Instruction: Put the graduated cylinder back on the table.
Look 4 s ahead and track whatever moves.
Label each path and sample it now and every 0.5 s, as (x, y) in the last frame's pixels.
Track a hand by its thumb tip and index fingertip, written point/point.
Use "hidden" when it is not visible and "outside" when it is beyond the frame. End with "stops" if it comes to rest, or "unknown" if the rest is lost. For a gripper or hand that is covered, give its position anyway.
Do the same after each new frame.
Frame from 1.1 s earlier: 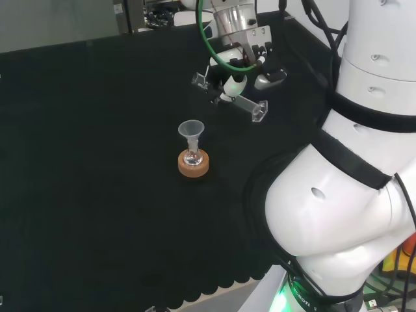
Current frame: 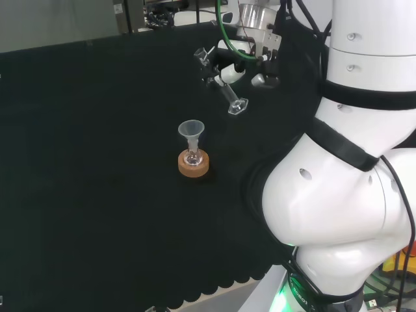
clear graduated cylinder: (220, 81) (209, 81) (199, 81) (190, 81) (188, 82) (190, 84) (194, 84) (200, 83) (200, 83)
five-fingered robot hand: (208, 82)/(205, 70) (199, 82)/(196, 70) (191, 82)/(187, 70) (184, 83)/(180, 71) (181, 84)/(178, 73) (183, 86)/(179, 75) (186, 86)/(181, 75) (192, 79)/(186, 66) (198, 66)/(191, 46)

